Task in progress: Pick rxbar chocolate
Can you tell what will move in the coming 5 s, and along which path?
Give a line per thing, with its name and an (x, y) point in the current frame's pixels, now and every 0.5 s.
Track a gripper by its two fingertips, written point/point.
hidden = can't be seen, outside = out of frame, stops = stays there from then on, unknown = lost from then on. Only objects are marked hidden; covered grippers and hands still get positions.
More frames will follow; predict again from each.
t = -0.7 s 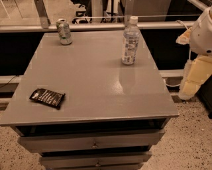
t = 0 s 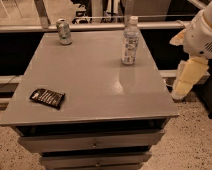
black rxbar chocolate bar: (47, 99) (47, 99) (47, 99) (47, 99) (47, 99) (47, 99) (47, 99) (47, 99) (47, 99) (47, 99) (52, 97)
robot gripper: (177, 97)/(171, 42) (146, 98)/(145, 46) (116, 98)/(119, 50) (87, 105)/(95, 59) (67, 111)/(78, 66) (54, 114)/(68, 71) (48, 109)/(59, 79) (46, 104)/(52, 89) (46, 104)/(51, 91) (46, 104)/(51, 92) (53, 95)/(52, 91)

